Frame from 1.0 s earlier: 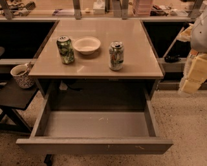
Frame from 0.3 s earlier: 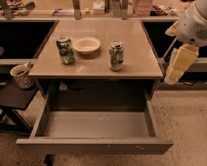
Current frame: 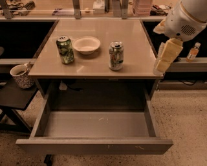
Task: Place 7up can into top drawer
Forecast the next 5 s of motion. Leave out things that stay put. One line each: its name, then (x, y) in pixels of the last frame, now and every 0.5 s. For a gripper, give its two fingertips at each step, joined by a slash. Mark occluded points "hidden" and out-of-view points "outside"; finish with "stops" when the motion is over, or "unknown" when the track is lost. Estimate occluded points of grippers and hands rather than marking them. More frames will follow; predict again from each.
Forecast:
silver 7up can: (116, 56) (116, 56) (116, 56) (116, 56) (116, 56) (116, 56) (116, 56) (115, 55) (112, 54) (111, 54) (109, 50)
robot gripper: (157, 73)/(154, 30) (150, 70)/(146, 32) (150, 71)/(147, 35) (145, 63)/(143, 33) (138, 54)/(138, 30) (134, 58)/(136, 35) (125, 62)/(126, 40) (119, 62)/(118, 41) (115, 62)/(115, 41) (113, 61)/(114, 43) (110, 58)/(112, 46)

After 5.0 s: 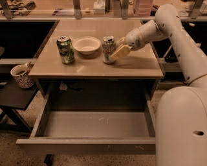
silver 7up can: (109, 50) (108, 48) (114, 47) (122, 48) (128, 57) (130, 69) (126, 85) (124, 95) (124, 93) (121, 100) (118, 107)
robot gripper: (110, 58)/(112, 46) (111, 57)/(111, 47) (118, 56)/(118, 45) (129, 59)/(129, 47) (134, 69)/(134, 55) (135, 81)/(136, 67) (131, 95)/(132, 84) (129, 104)/(129, 94) (129, 102)/(129, 91) (126, 109)/(126, 98) (122, 116)/(123, 105)

